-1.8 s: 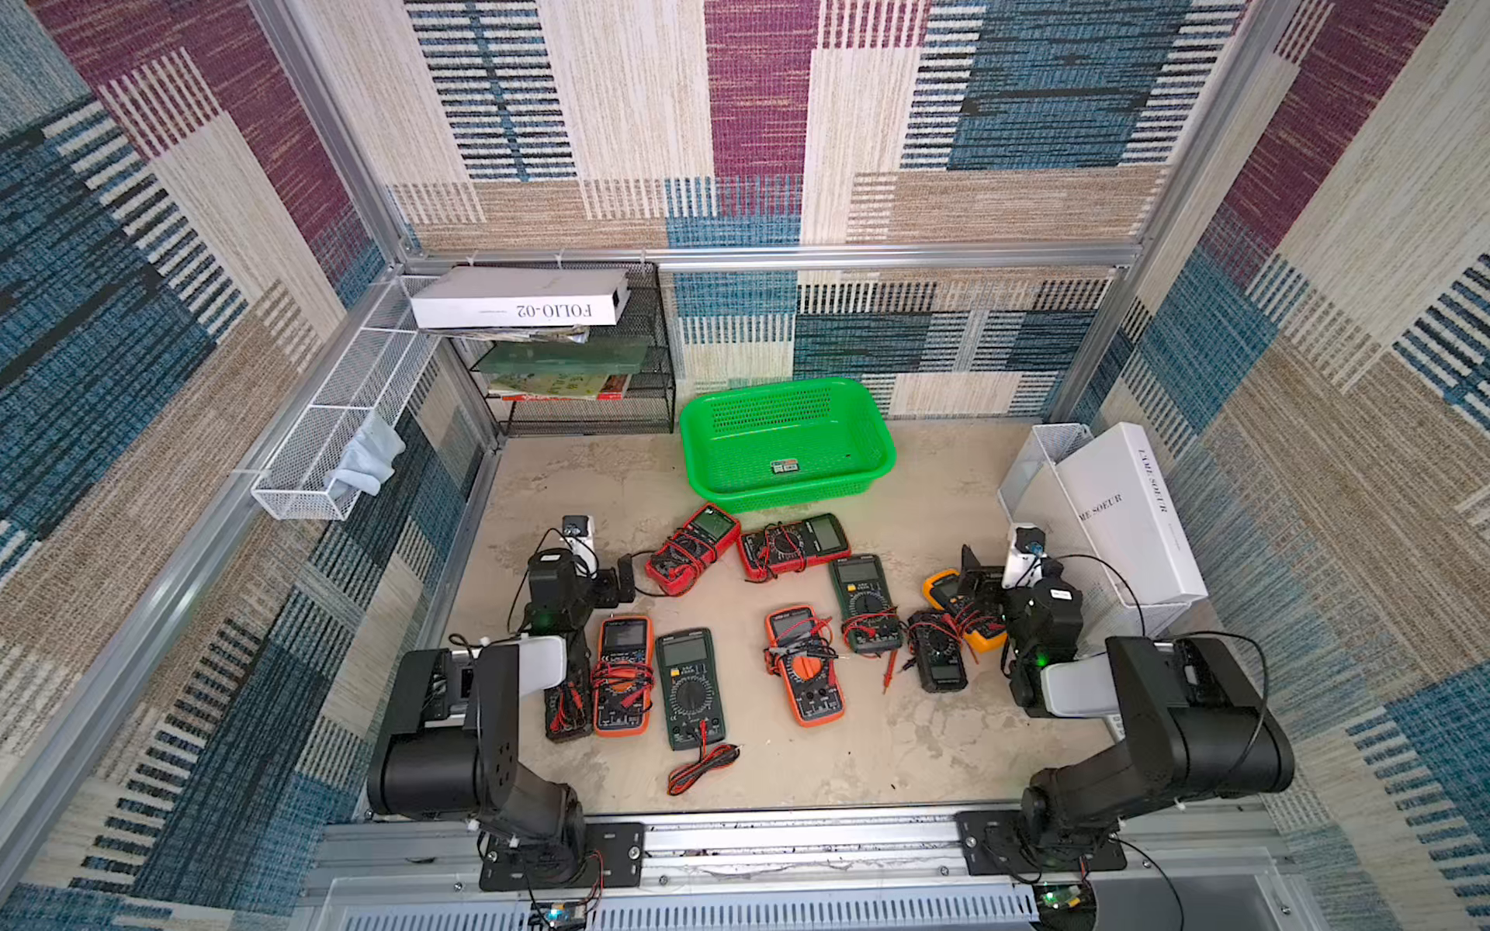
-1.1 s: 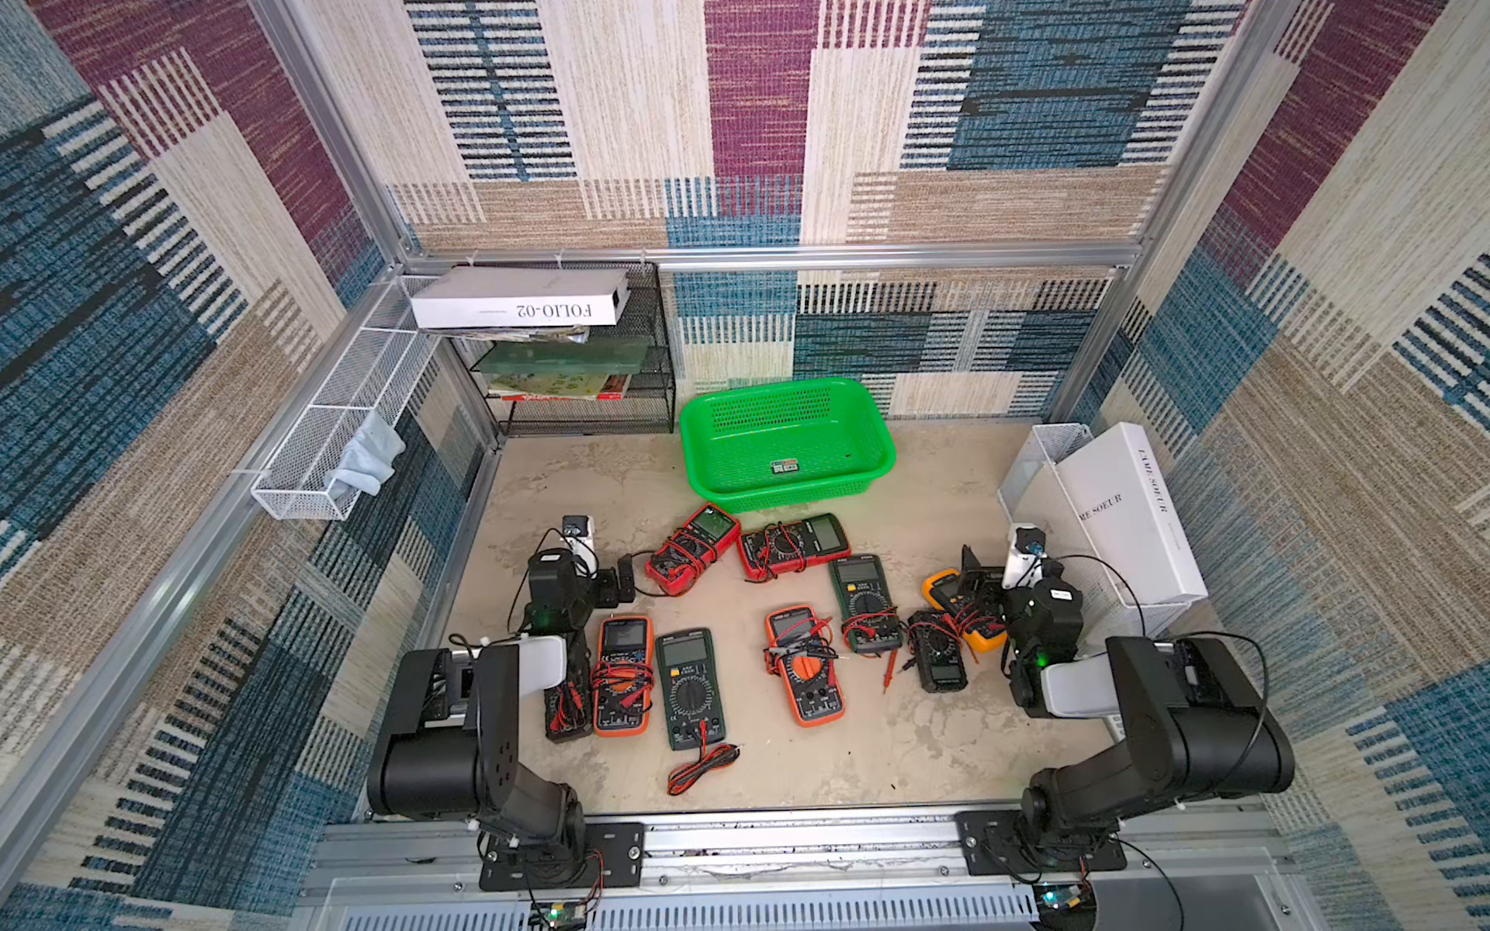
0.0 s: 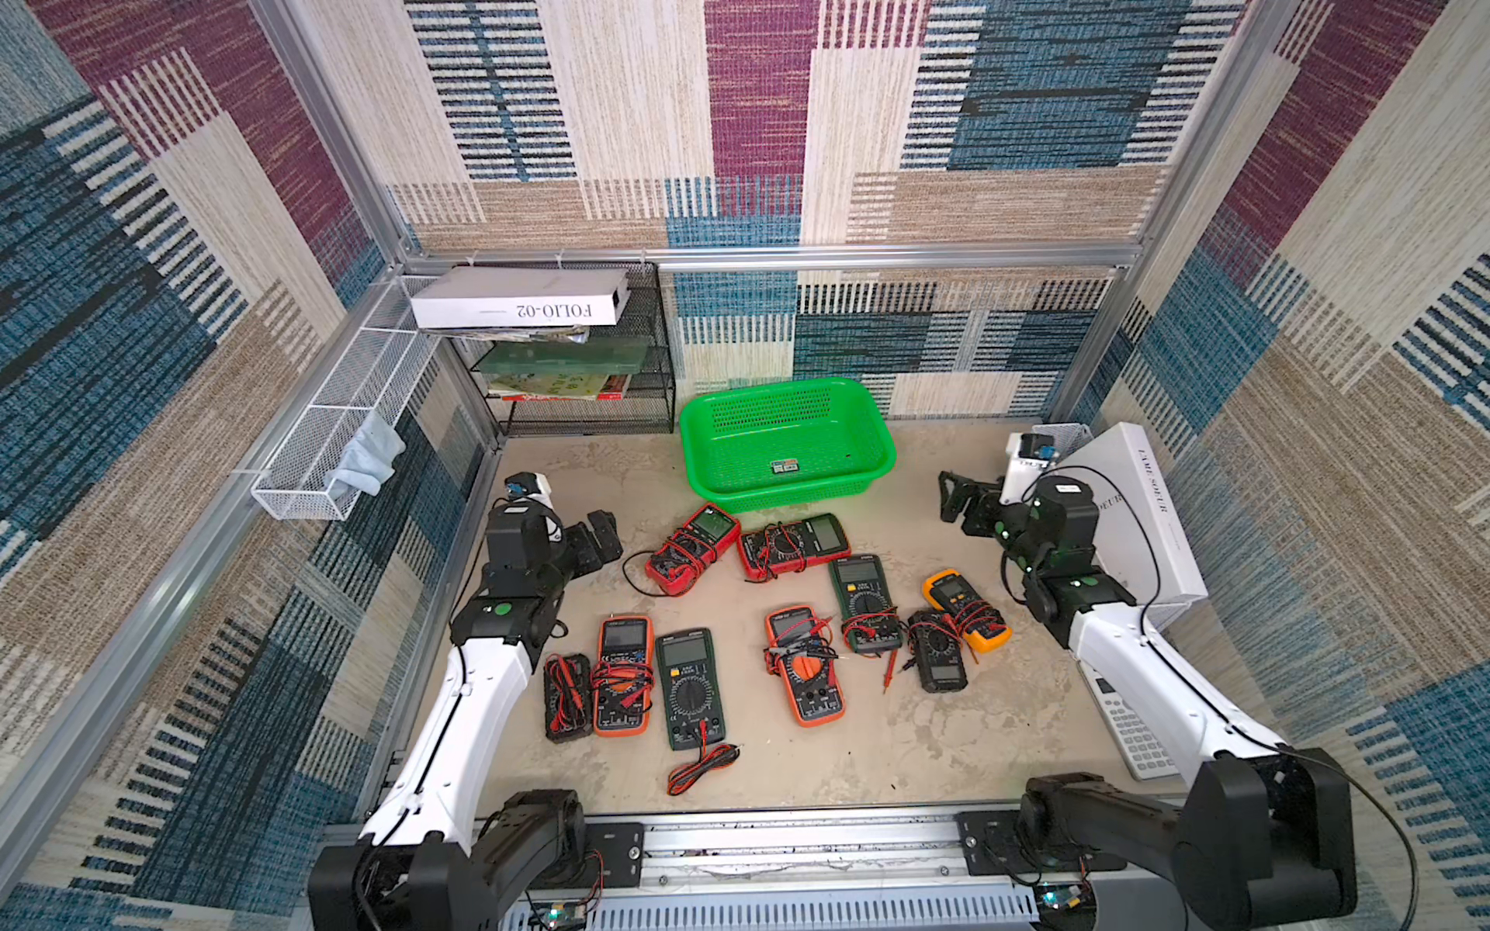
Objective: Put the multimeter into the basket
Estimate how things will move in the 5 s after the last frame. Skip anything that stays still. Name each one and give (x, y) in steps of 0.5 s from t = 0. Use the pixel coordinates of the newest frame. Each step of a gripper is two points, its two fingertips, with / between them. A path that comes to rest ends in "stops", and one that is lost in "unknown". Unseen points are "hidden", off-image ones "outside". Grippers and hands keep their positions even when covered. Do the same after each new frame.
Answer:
orange multimeter: (803, 663) (803, 663) (803, 663) (803, 663) (796, 663) (795, 670) (806, 673) (835, 599) (844, 515) (838, 482) (831, 450)
robot's left gripper: (556, 541)/(613, 519) (627, 601)/(683, 581) (632, 616)/(690, 598) (628, 619)/(687, 601) (624, 624)/(684, 607) (625, 626)/(685, 609) (628, 619)/(687, 602) (632, 609)/(693, 595) (647, 589)/(709, 579) (654, 589)/(716, 583) (661, 589)/(723, 584)
robot's right gripper: (940, 475)/(996, 481) (814, 612)/(868, 593) (803, 692)/(860, 667) (790, 696)/(844, 668) (772, 683)/(823, 657) (768, 689)/(807, 666) (788, 705)/(831, 681) (808, 615)/(855, 602) (823, 517)/(870, 511) (826, 432)/(872, 432) (805, 405)/(847, 402)

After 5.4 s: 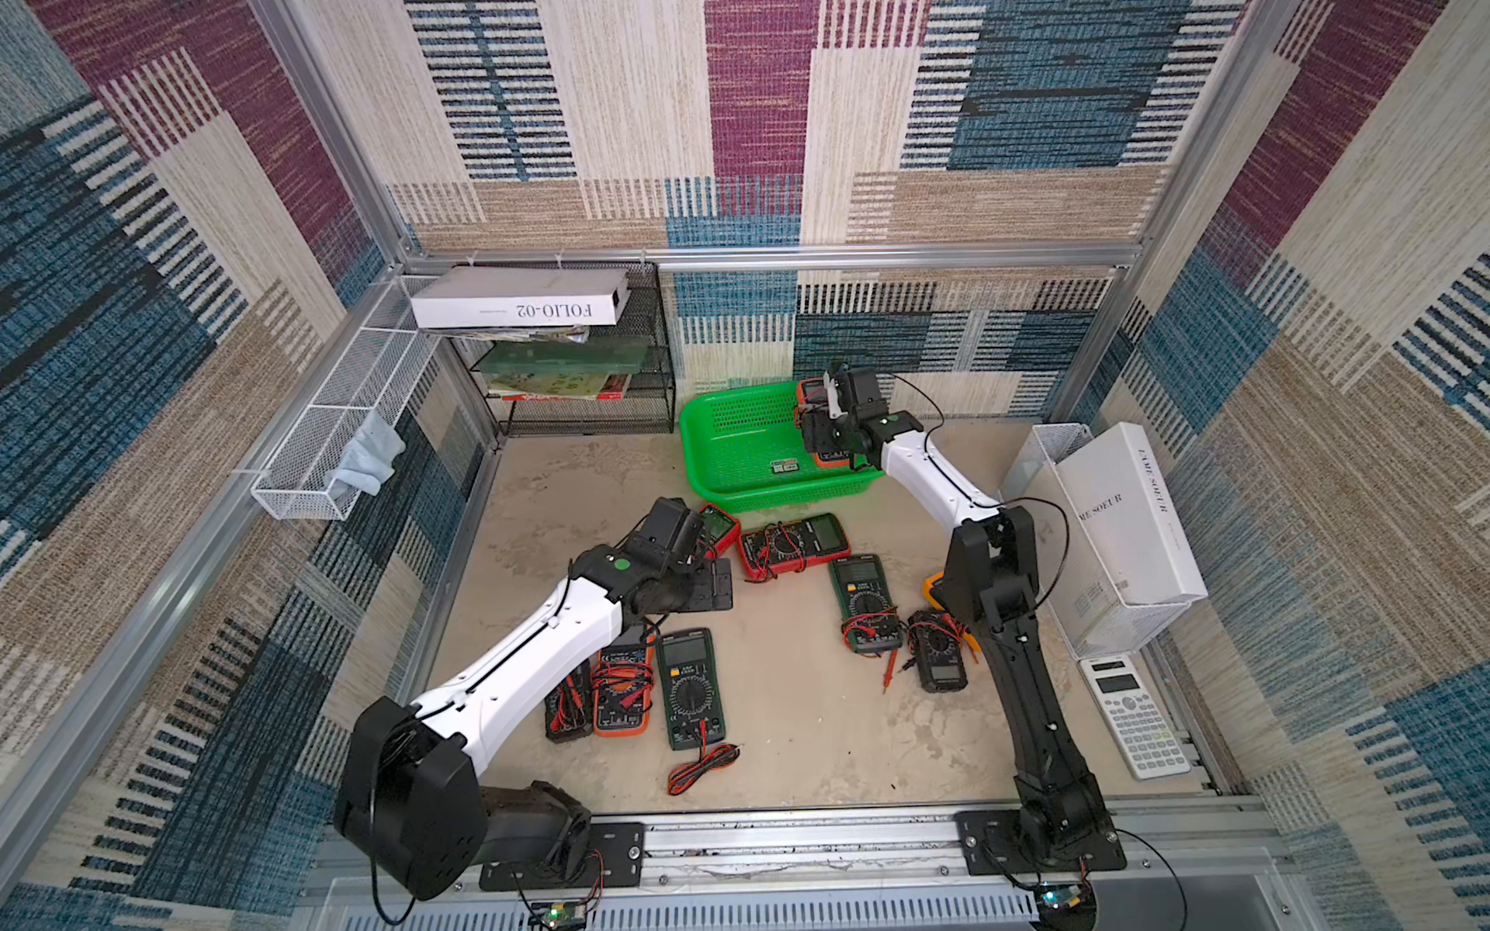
orange multimeter: (827, 424) (832, 442) (843, 452) stops
robot's left gripper: (665, 591)/(727, 587) (670, 594)/(732, 589) (673, 596)/(735, 592) (669, 593)/(731, 590) (659, 597)/(723, 597) (659, 615)/(722, 615) (667, 631)/(729, 628) stops
robot's right gripper: (804, 430)/(844, 426) (813, 464)/(852, 458) (817, 444)/(866, 439) (814, 446)/(863, 441) (806, 440)/(860, 434) (821, 522)/(876, 515) (843, 574)/(898, 566) (837, 580)/(891, 570) (834, 596)/(886, 586) (822, 599)/(870, 587) (822, 610)/(870, 599)

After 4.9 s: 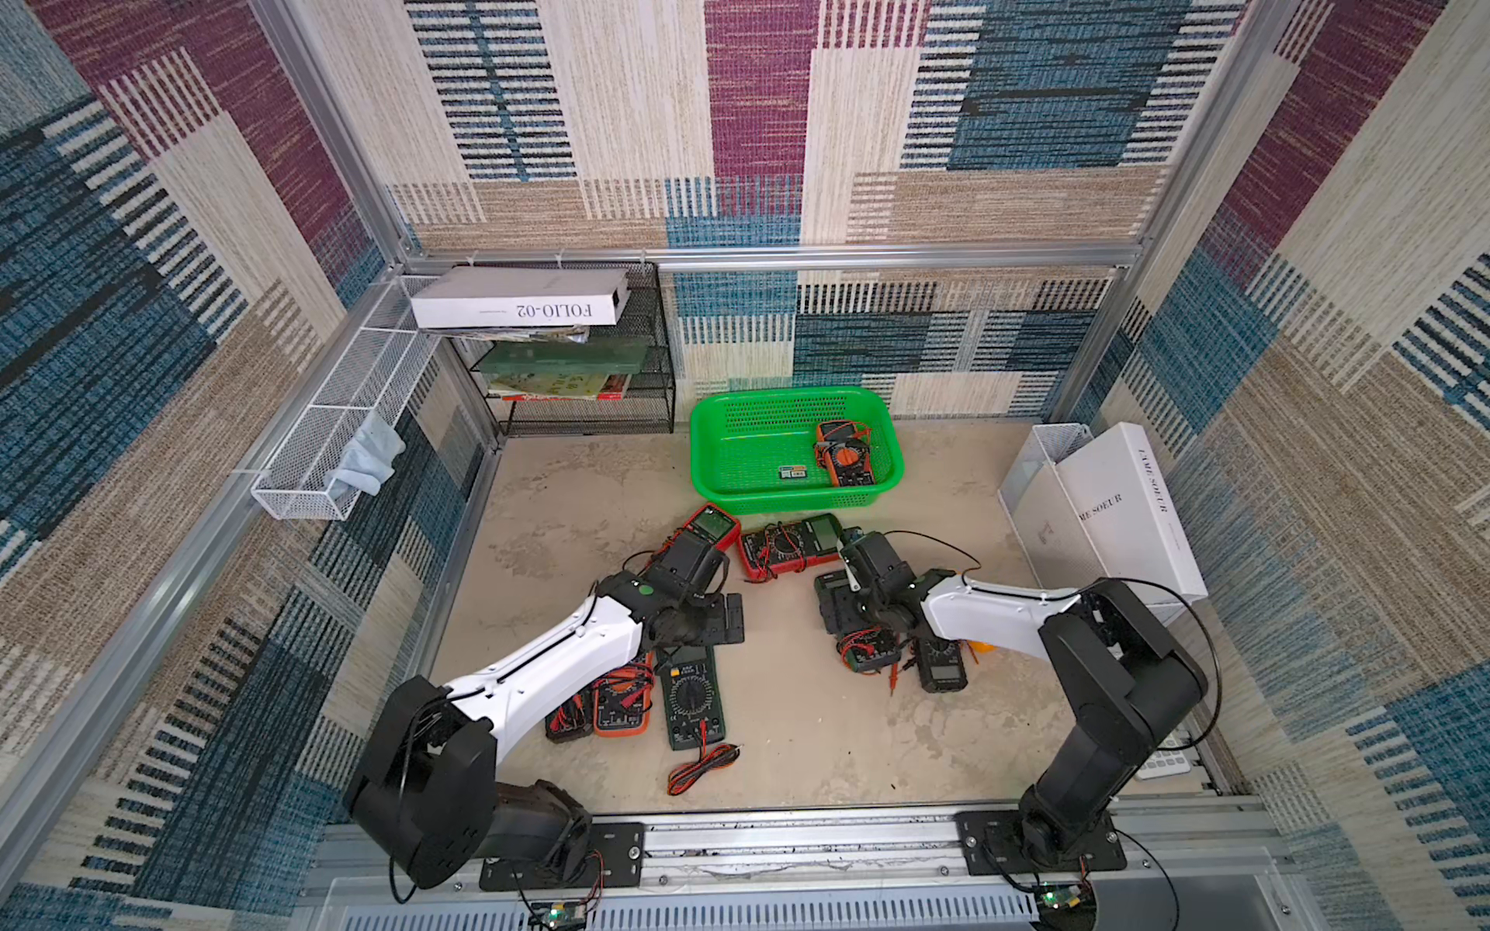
dark green multimeter with wrapped leads: (857, 619) (858, 614) (861, 602) (860, 574) (843, 526) (830, 478) (815, 437) (795, 433) (793, 451) (796, 462) (796, 465)
robot's left gripper: (677, 629)/(738, 623) (676, 621)/(736, 615) (674, 612)/(735, 605) (673, 603)/(735, 597) (668, 598)/(730, 594) (662, 600)/(725, 596) (662, 610)/(725, 606) stops
robot's right gripper: (823, 609)/(870, 598) (821, 604)/(868, 594) (824, 588)/(873, 578) (825, 559)/(876, 551) (807, 507)/(858, 499) (800, 449)/(850, 445) (787, 410)/(836, 409) (766, 414)/(812, 410) (766, 442)/(810, 437) (771, 455)/(815, 450) (778, 455)/(827, 452)

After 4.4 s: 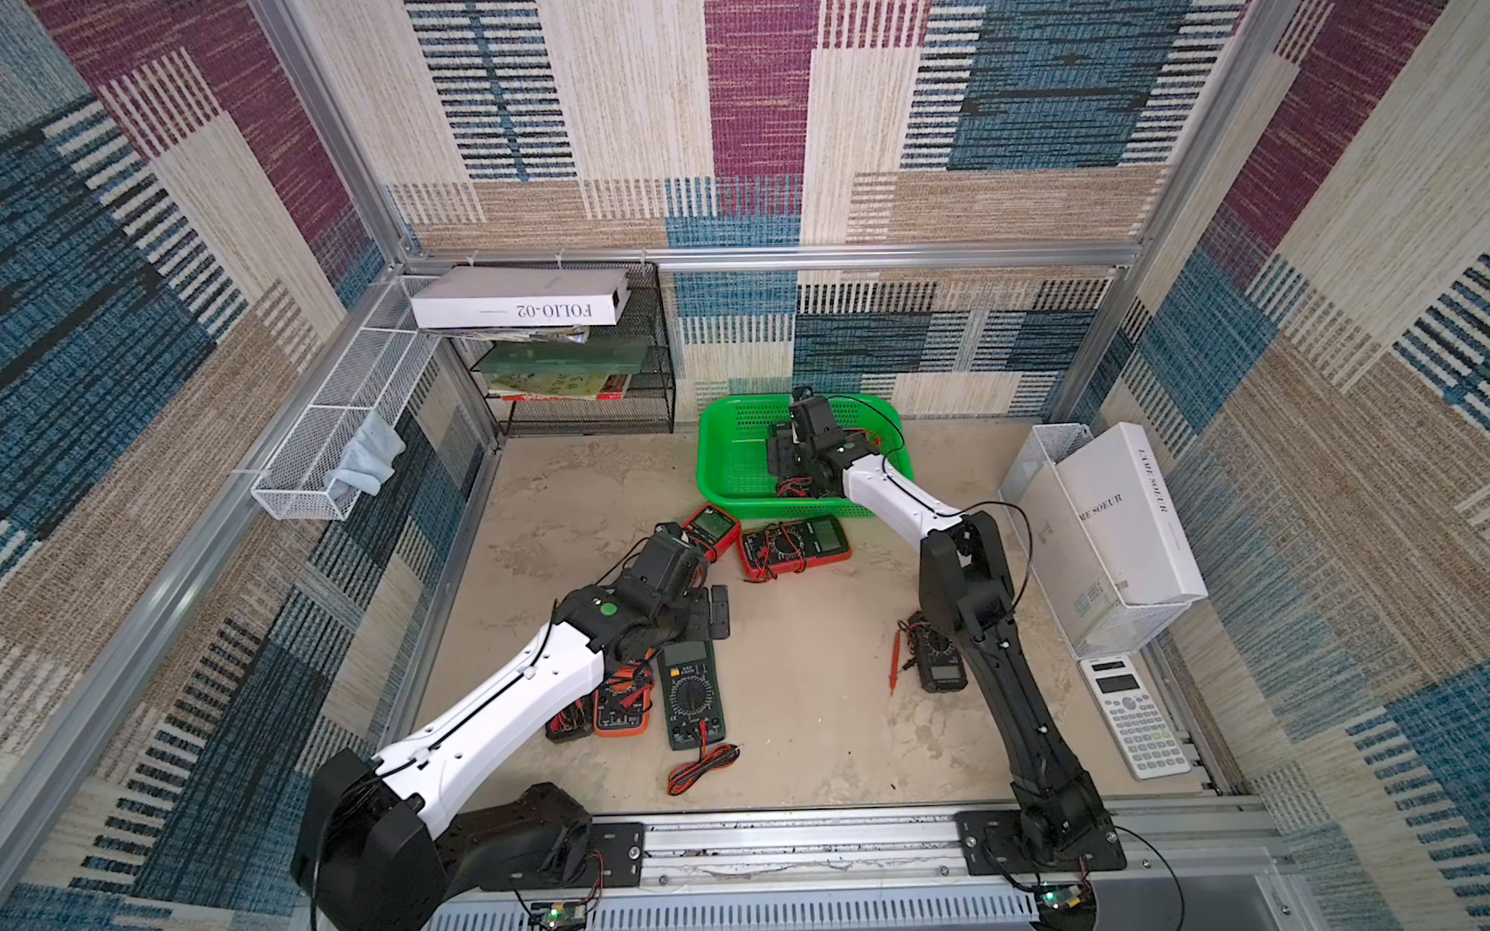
dark green multimeter with bundled leads: (689, 687) (689, 687) (689, 687) (689, 687) (689, 687) (689, 687) (690, 686) (693, 684) (696, 682) (700, 680) (708, 645)
robot's left gripper: (662, 611)/(725, 608) (662, 612)/(725, 608) (660, 612)/(723, 608) (647, 606)/(712, 606) (649, 625)/(713, 623) (651, 686)/(714, 673) (661, 697)/(723, 684) (664, 692)/(725, 680) (670, 683)/(715, 677) (675, 681)/(728, 675) (683, 630)/(738, 627)
robot's right gripper: (769, 453)/(813, 448) (777, 455)/(825, 451) (778, 438)/(829, 434) (784, 462)/(838, 457) (773, 572)/(829, 563) (794, 622)/(851, 615) (799, 619)/(857, 613) (807, 615)/(865, 611) (802, 612)/(859, 606) (798, 610)/(854, 604) (795, 591)/(850, 587)

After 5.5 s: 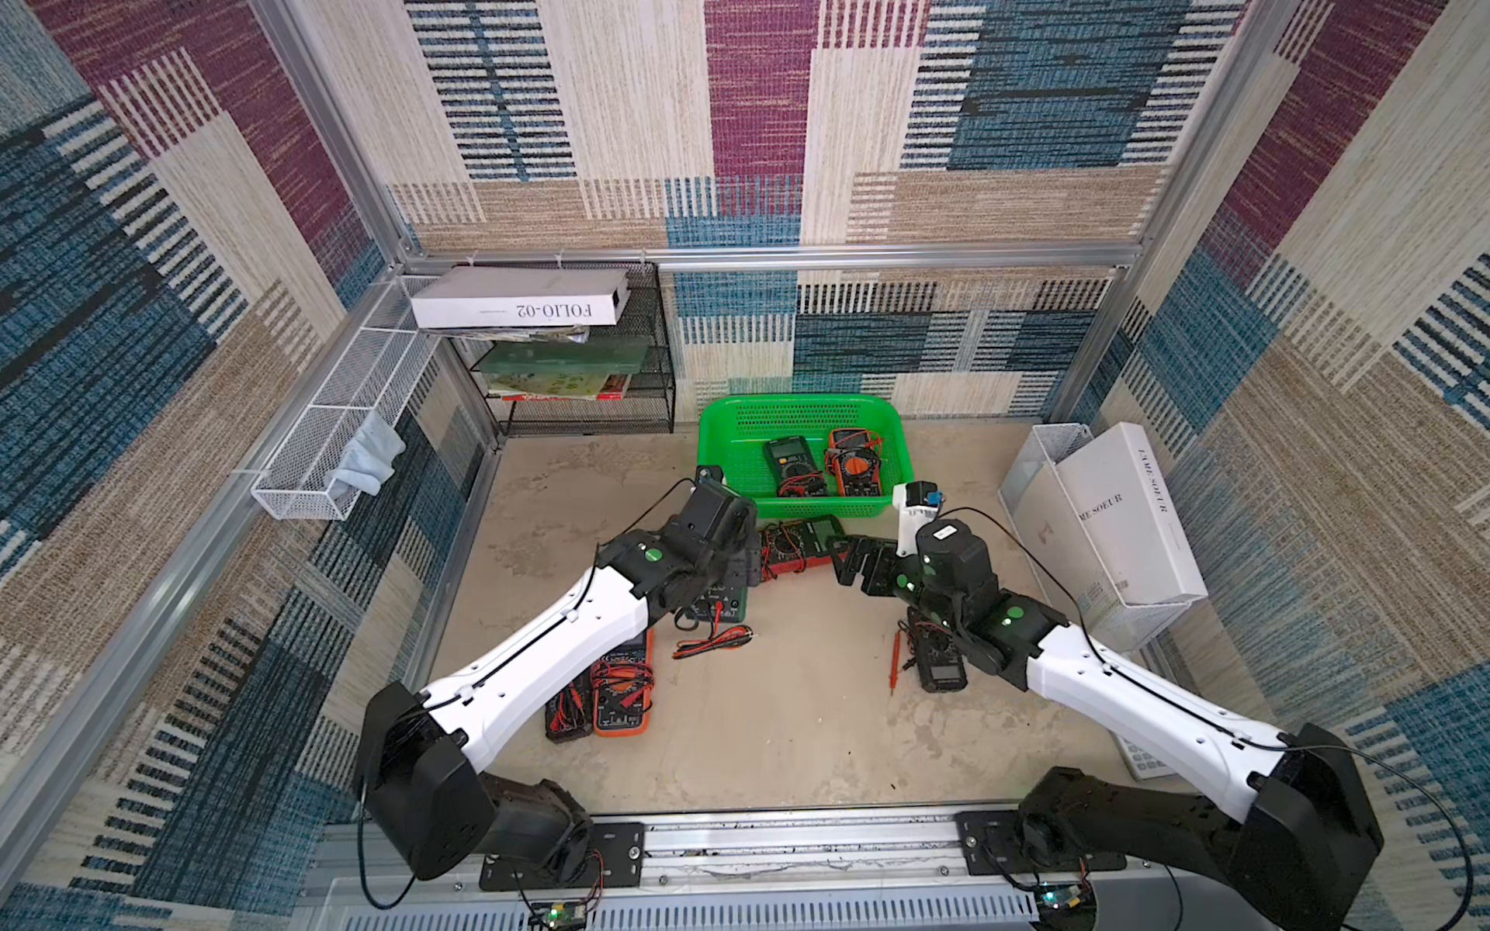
dark green multimeter with bundled leads: (722, 566) (747, 477) (760, 454) (766, 440) (751, 459) (748, 464) stops
robot's left gripper: (695, 548)/(751, 550) (724, 459)/(777, 463) (749, 403)/(798, 410) (733, 408)/(778, 413) (727, 452)/(770, 452) (720, 461)/(763, 454) (712, 465)/(762, 455) (713, 436)/(767, 425) (699, 500)/(756, 492) (663, 591)/(722, 581) (649, 622)/(710, 614)
robot's right gripper: (828, 540)/(878, 545) (830, 561)/(879, 566) (835, 577)/(885, 582) (842, 579)/(893, 584) (844, 578)/(895, 584) (844, 570)/(895, 576) (845, 562)/(896, 568) (852, 558)/(904, 565) (856, 573)/(908, 581) (858, 586)/(909, 595) (847, 600)/(899, 610)

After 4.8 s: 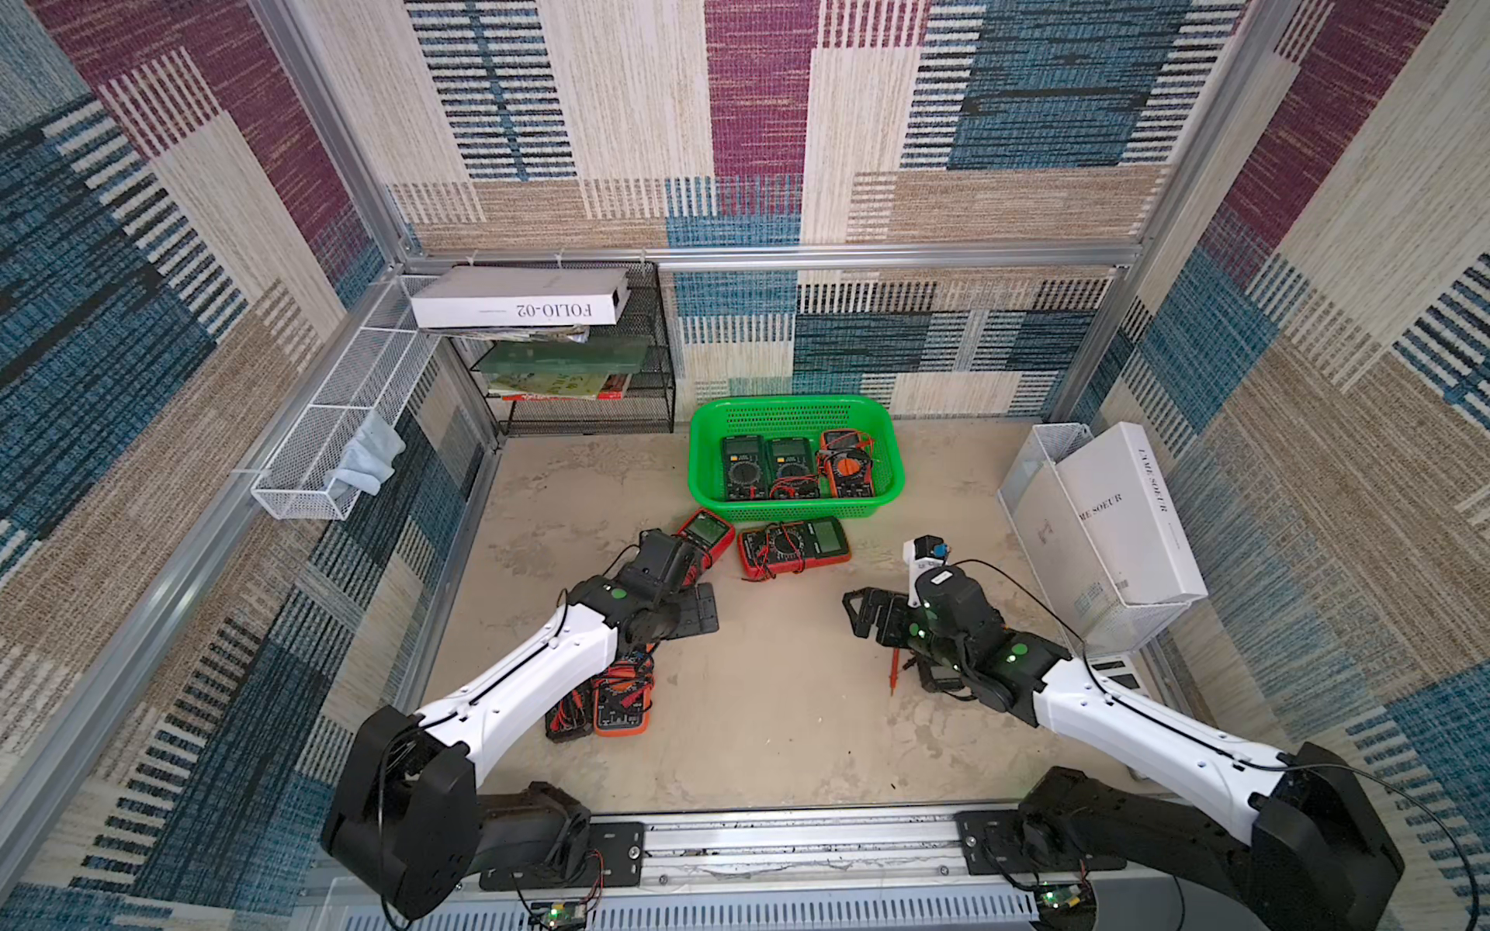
red multimeter: (687, 556) (687, 556) (687, 556) (687, 556) (688, 556) (689, 556) (687, 561) (681, 522) (682, 480) (715, 441) (753, 422)
robot's left gripper: (647, 622)/(708, 610) (643, 589)/(705, 585) (632, 542)/(690, 539) (655, 572)/(710, 570) (662, 584)/(716, 580) (666, 585)/(717, 584) (665, 592)/(710, 588) (655, 575)/(704, 569) (658, 513)/(708, 505) (698, 471)/(747, 465) (733, 443)/(780, 440)
robot's right gripper: (846, 598)/(897, 606) (834, 601)/(886, 611) (818, 600)/(869, 607) (817, 599)/(869, 605) (815, 599)/(867, 605) (815, 596)/(866, 601) (807, 591)/(858, 595) (787, 580)/(837, 581) (785, 565)/(834, 566) (795, 549)/(845, 551) (807, 555)/(857, 560)

